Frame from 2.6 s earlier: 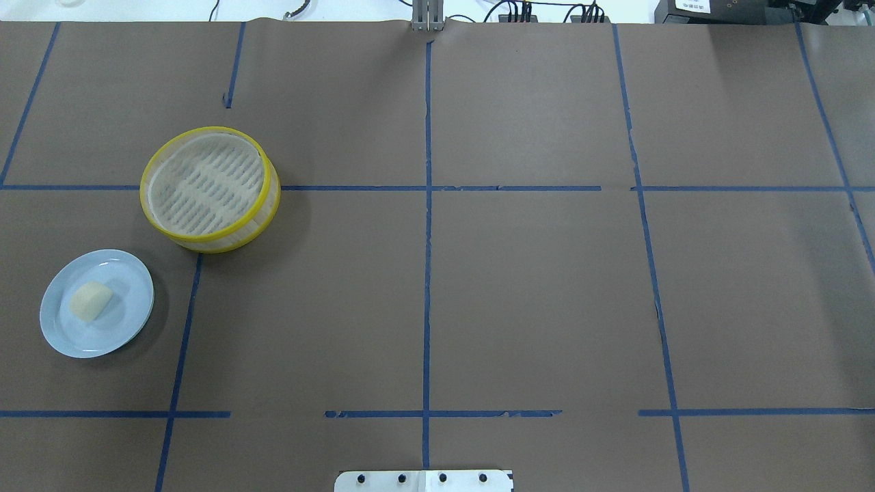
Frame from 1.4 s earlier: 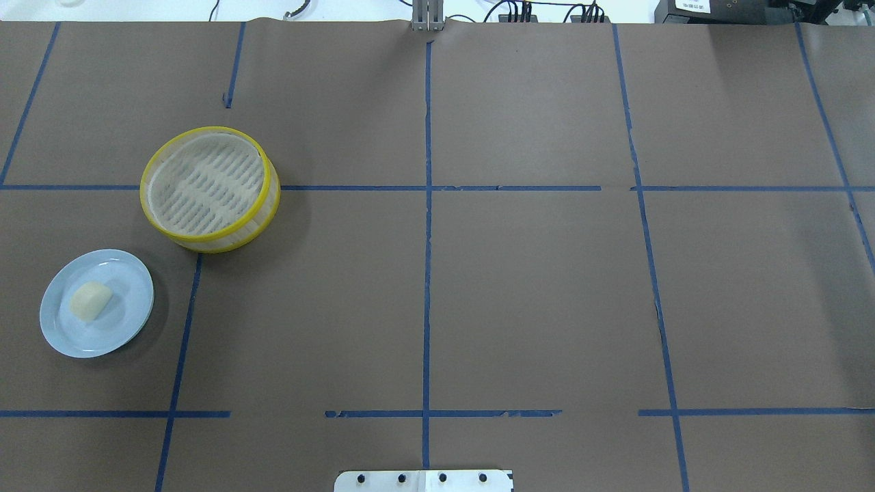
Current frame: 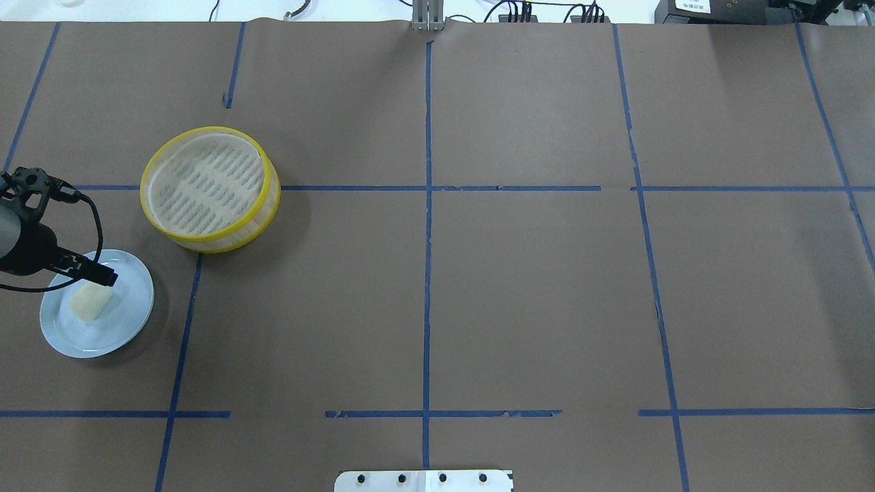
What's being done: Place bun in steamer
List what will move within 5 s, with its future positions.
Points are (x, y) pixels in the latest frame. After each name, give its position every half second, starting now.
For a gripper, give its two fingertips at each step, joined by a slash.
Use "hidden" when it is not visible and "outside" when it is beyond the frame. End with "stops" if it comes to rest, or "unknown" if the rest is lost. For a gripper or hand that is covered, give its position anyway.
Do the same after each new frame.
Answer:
white bun: (90, 302) (90, 302) (90, 302) (90, 302) (90, 302) (93, 302) (97, 299) (105, 293) (127, 261) (145, 199) (180, 184)
robot's left gripper: (63, 266)/(110, 281) (53, 295)/(98, 311) (55, 293)/(99, 308) (60, 292)/(103, 307) (66, 292)/(106, 307) (72, 295)/(105, 307) (79, 297)/(105, 306) (95, 293)/(112, 298) (123, 257)/(136, 259) (139, 201)/(152, 200) (176, 168)/(191, 164)

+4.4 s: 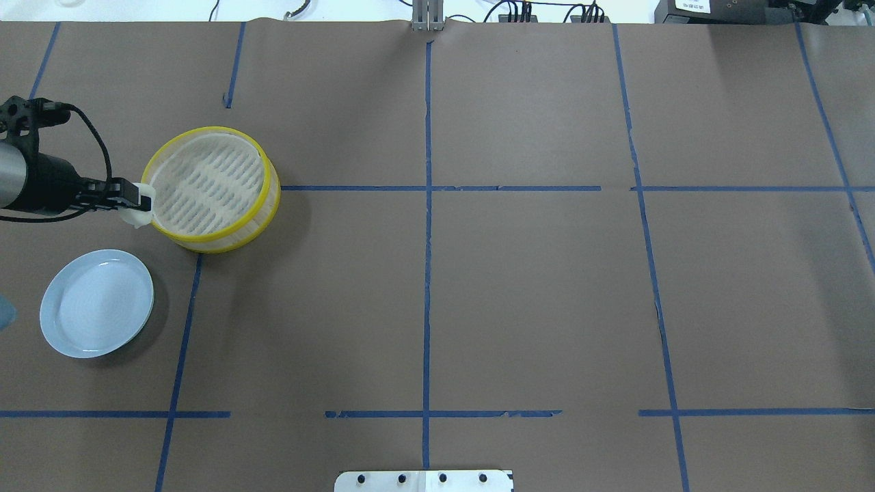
white bun: (138, 205) (177, 183) (202, 187) (209, 195) stops
robot's left gripper: (133, 207)/(146, 206) (173, 170)/(187, 166) (194, 184)/(210, 180) (202, 195)/(218, 191) (200, 198)/(219, 194) (197, 203)/(221, 198) (189, 201)/(228, 192) (150, 170)/(202, 163) (37, 134)/(95, 138) outside outside

